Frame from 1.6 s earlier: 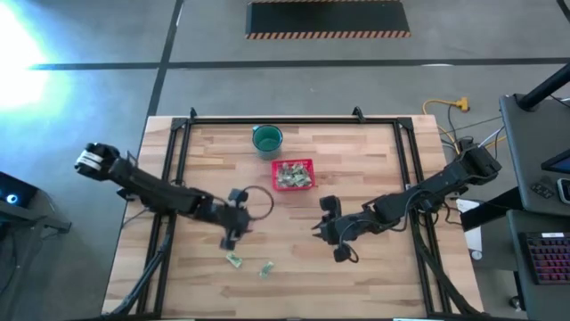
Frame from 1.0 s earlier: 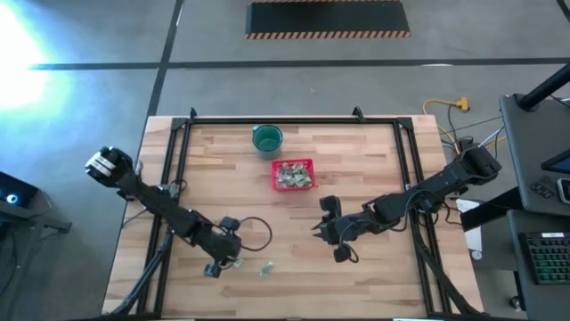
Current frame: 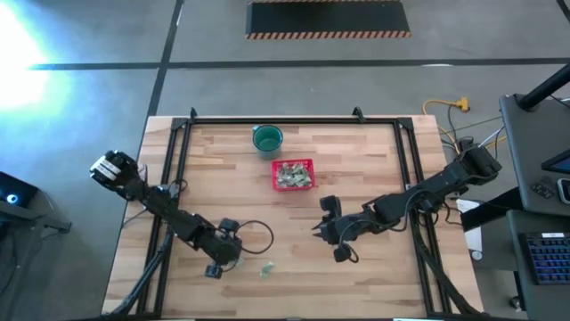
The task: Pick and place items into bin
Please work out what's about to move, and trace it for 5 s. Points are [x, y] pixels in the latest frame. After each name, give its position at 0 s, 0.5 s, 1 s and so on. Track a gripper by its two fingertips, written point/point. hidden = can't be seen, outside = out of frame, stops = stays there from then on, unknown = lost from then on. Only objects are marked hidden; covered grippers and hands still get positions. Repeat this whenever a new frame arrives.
small green wrapped packet: [235, 260] [250, 231] [264, 201] [279, 171] [286, 169] [290, 170] stops
robot's left gripper: [238, 255]/[237, 260] [246, 249]/[246, 250] [273, 205]/[272, 206] [280, 170]/[280, 171] [282, 163]/[282, 164] [293, 168]/[293, 169] [293, 165]/[294, 171] [279, 180]/[279, 189] [269, 227]/[265, 236] [270, 258]/[264, 267] [272, 269]/[265, 277]

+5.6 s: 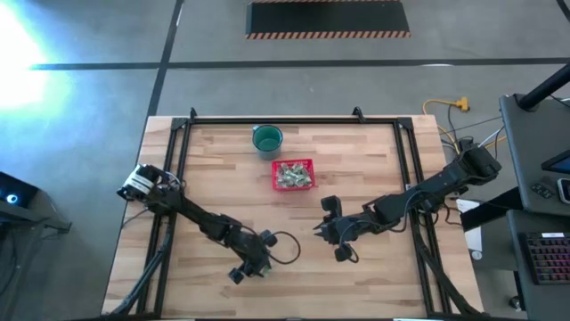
small green wrapped packet: [266, 269] [265, 269] hidden hidden hidden [287, 181] stops
robot's left gripper: [271, 269]/[265, 276] [269, 271]/[268, 272] [288, 243]/[287, 243] [293, 195]/[293, 195] [289, 186]/[289, 186] [288, 181]/[288, 181] [287, 175]/[287, 181] [285, 167]/[286, 175] [263, 151]/[265, 160] [238, 149]/[240, 158] [229, 156]/[231, 164]
robot's right gripper: [315, 233]/[314, 230] [315, 233]/[314, 230] [315, 233]/[314, 230] [315, 233]/[314, 230] [315, 233]/[315, 230] [315, 233]/[315, 230] [315, 233]/[315, 230] [311, 233]/[310, 230] [314, 195]/[313, 191] [326, 166]/[327, 163] [345, 161]/[345, 158]

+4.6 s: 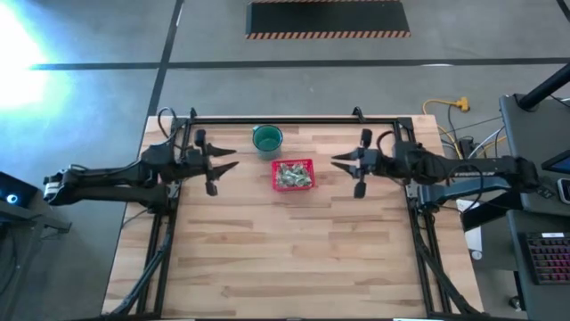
robot's left gripper: [234, 150]/[236, 159] [229, 158]/[231, 166] [219, 164]/[219, 172] [220, 169]/[220, 177] [222, 178]/[221, 186] [226, 180]/[226, 188] stops
robot's right gripper: [330, 163]/[330, 160] [348, 162]/[348, 159] [355, 164]/[355, 161] [355, 172]/[356, 169] [355, 173]/[355, 169] [354, 174]/[354, 171] [353, 176]/[353, 173] [358, 174]/[359, 170] [369, 178]/[369, 175] [361, 186]/[361, 183] [360, 187]/[360, 184]

